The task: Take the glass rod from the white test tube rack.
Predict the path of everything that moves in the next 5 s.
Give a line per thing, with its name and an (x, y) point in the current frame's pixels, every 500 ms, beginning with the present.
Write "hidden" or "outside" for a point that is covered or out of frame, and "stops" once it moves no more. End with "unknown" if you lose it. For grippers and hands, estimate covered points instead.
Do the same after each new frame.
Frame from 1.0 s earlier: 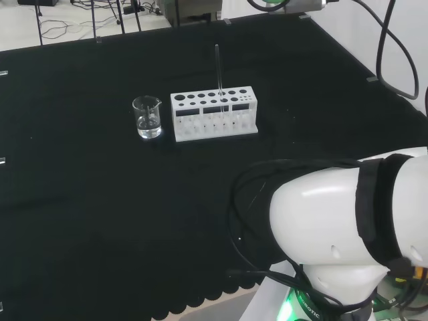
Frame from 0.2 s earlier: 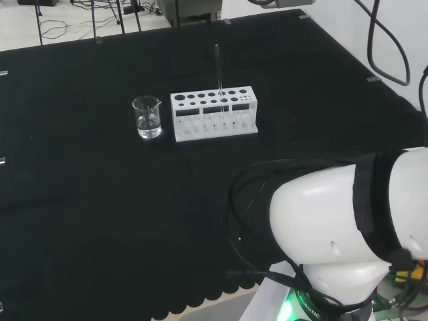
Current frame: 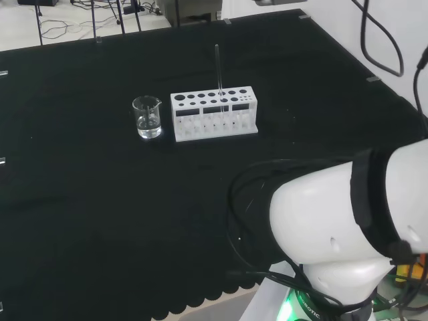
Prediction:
robot's hand: outside outside outside outside outside (181, 11) (178, 29) (183, 35) (193, 42) (196, 52) (196, 56)

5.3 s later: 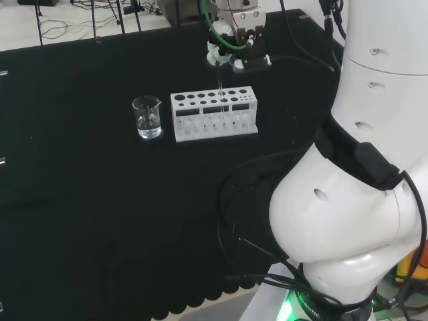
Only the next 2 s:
clear glass rod: (220, 85) (220, 85) (221, 85) (221, 71) (222, 54)
robot's hand: (197, 58) (198, 57) (201, 59) (202, 42) (205, 23)

